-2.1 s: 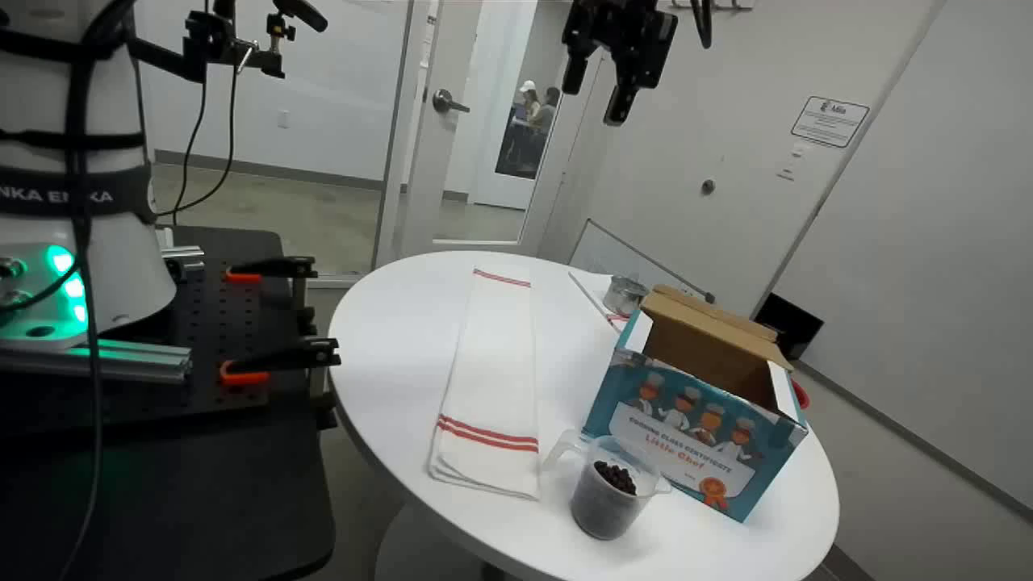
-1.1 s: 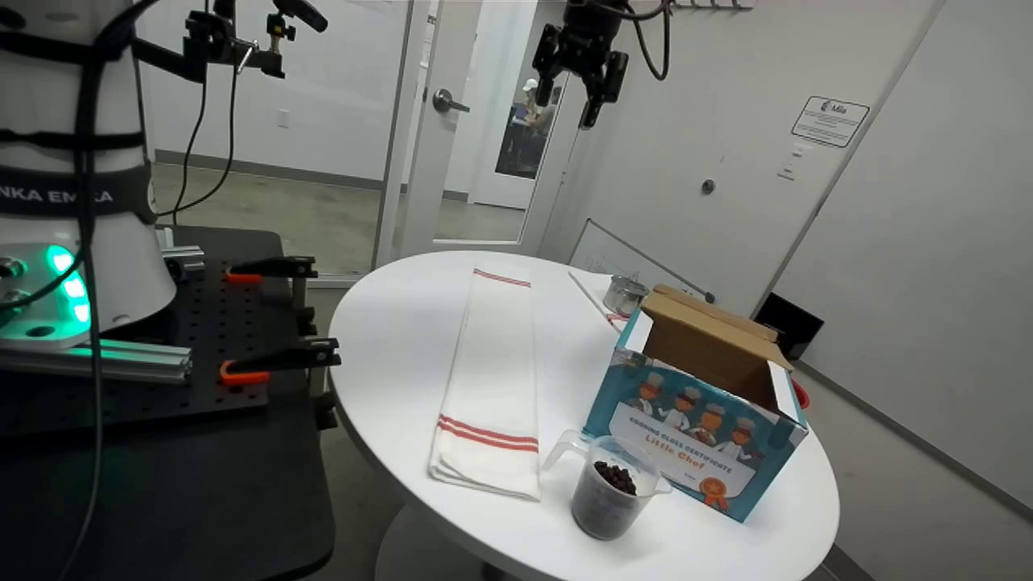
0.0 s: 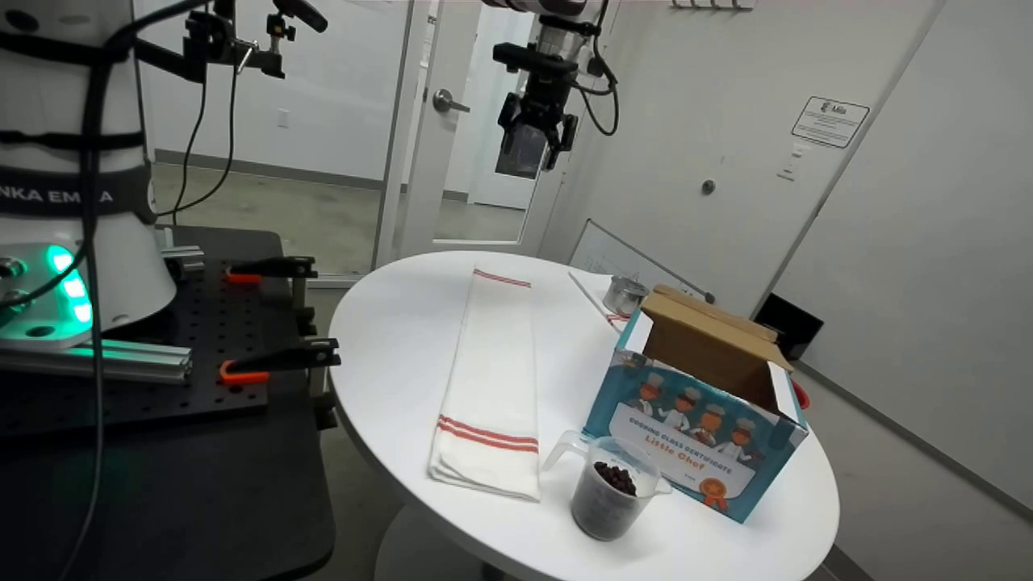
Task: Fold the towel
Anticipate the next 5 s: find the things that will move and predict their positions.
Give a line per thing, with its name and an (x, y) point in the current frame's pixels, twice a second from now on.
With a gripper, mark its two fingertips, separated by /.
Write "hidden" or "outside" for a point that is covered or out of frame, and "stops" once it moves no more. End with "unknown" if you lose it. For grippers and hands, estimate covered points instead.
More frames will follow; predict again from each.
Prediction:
gripper: (546, 171)/(509, 156) (531, 175)/(499, 153) (508, 175)/(476, 154) (503, 203)/(470, 192) (507, 210)/(475, 200) (512, 227)/(484, 216) (502, 245)/(477, 232) (497, 257)/(473, 244) (495, 262)/(472, 251) (495, 267)/(482, 261) (493, 263)/(492, 262)

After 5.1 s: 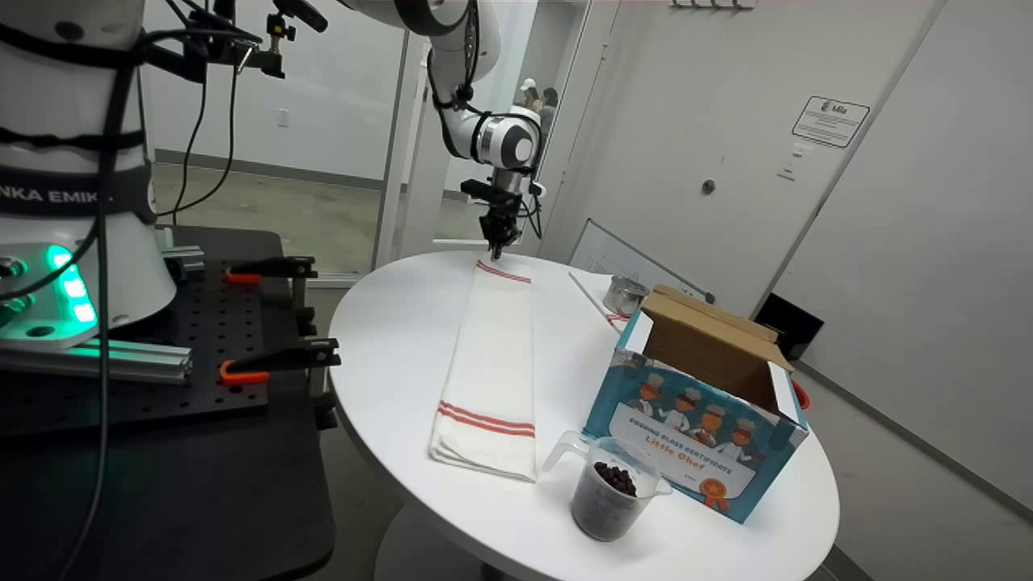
white towel with red stripes: (491, 376) (495, 348) (499, 320) stops
gripper: (496, 258)/(494, 258) (517, 221)/(515, 220) (534, 198)/(533, 197) (533, 199)/(532, 197) (548, 202)/(548, 201) (546, 207)/(546, 205) (559, 212)/(559, 210) (537, 211)/(536, 210) (516, 221)/(516, 219) (523, 212)/(523, 210) (500, 214)/(500, 213)

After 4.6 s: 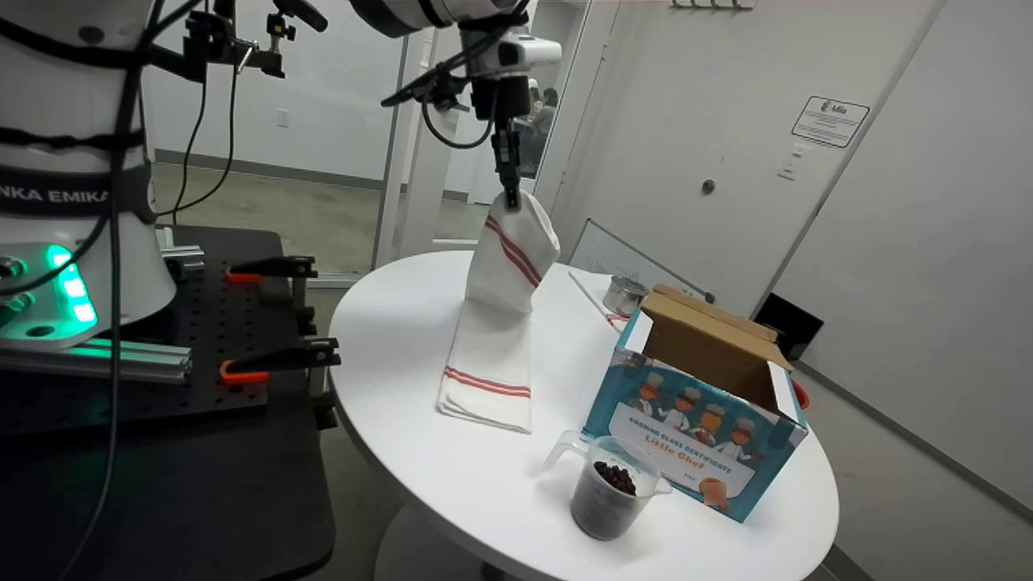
white towel with red stripes: (499, 316) (498, 318) (493, 324) (498, 322) (509, 314) (520, 293) (523, 290) (516, 322) (508, 337) (500, 348) (492, 355)
gripper: (517, 210)/(517, 209) (501, 219)/(500, 218) (516, 236)/(515, 235) (530, 252)/(528, 251) (550, 242)/(547, 242) (580, 166)/(577, 167) (588, 161)/(585, 162) (582, 226)/(579, 226) (555, 268)/(553, 268) (525, 302)/(524, 301) (510, 297)/(510, 296)

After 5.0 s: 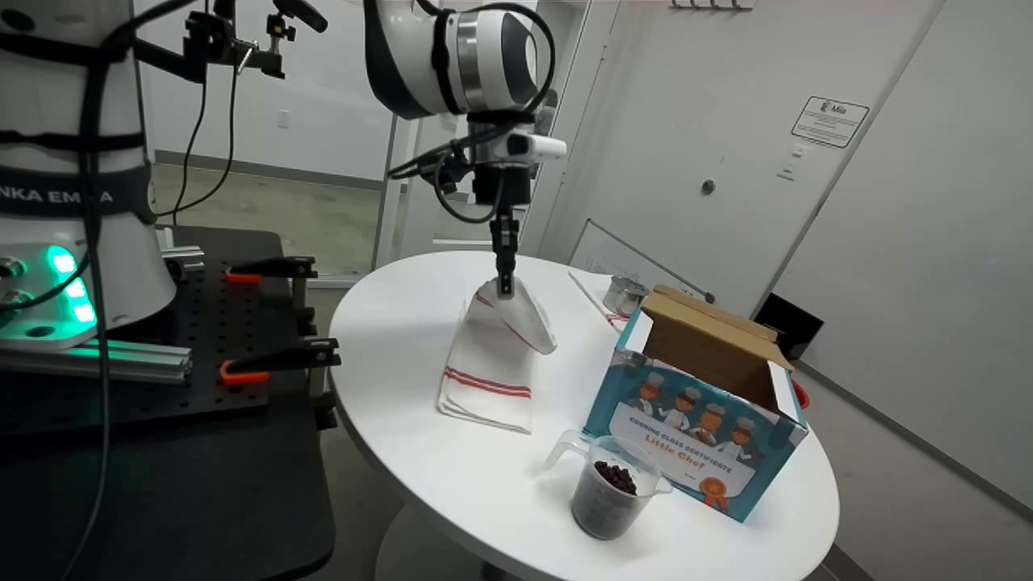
white towel with red stripes: (492, 355) (503, 344) (498, 358) (491, 367) (489, 368) (488, 368) (489, 368) (488, 368) (482, 368) (474, 369) (473, 370)
gripper: (510, 297)/(510, 296) (531, 270)/(530, 270) (535, 306)/(533, 306) (502, 351)/(502, 349) (506, 346)/(506, 344) (494, 355)/(495, 353) (499, 370)/(500, 368) (499, 384)/(500, 382) (465, 392)/(467, 391) (435, 400)/(439, 398) (417, 403)/(446, 394)

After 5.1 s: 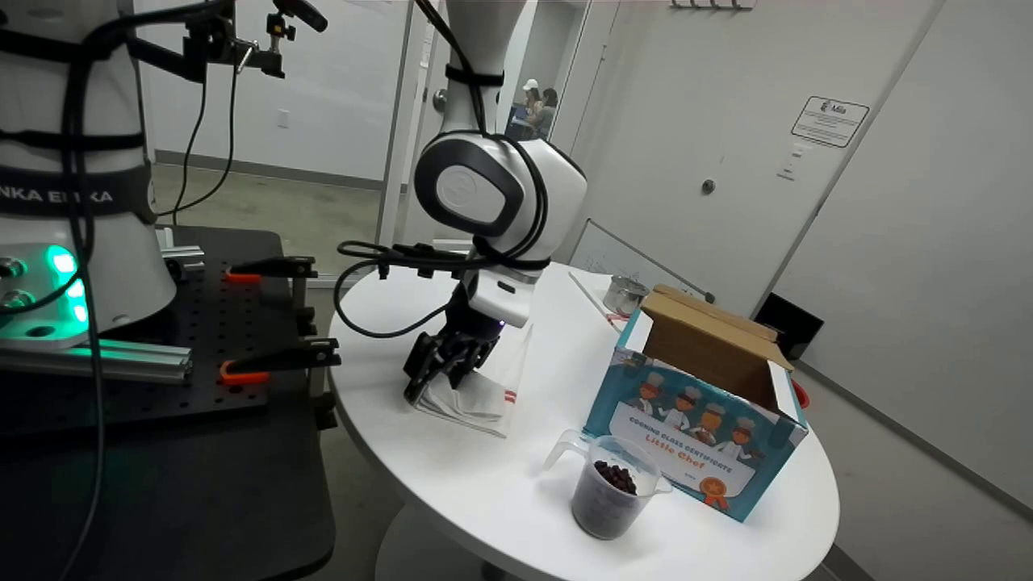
gripper: (415, 401)/(450, 390) (424, 387)/(464, 374) (454, 362)/(486, 343) (491, 308)/(504, 290) (495, 273)/(501, 259) (492, 270)/(500, 256) (496, 296)/(505, 282) (501, 312)/(508, 298) (507, 322)/(512, 311) (513, 321)/(514, 318) (515, 318)/(515, 317)

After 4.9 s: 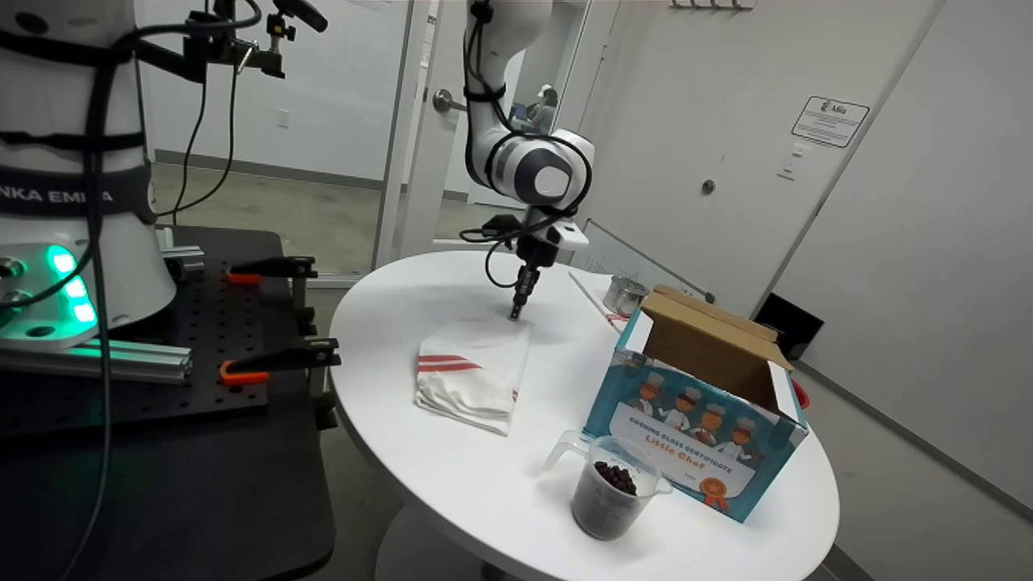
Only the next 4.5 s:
white towel with red stripes: (475, 366) (479, 354) (486, 327) (497, 292) (504, 267) (502, 250) (494, 250) (485, 263) (487, 276) (489, 295)
gripper: (515, 319)/(515, 318) (515, 306)/(515, 306) (511, 264)/(511, 264) (518, 223)/(518, 222) (532, 182)/(532, 182) (523, 167)/(523, 167) (513, 173)/(513, 173) (504, 201)/(503, 201) (510, 237)/(510, 237) (510, 275)/(510, 275)

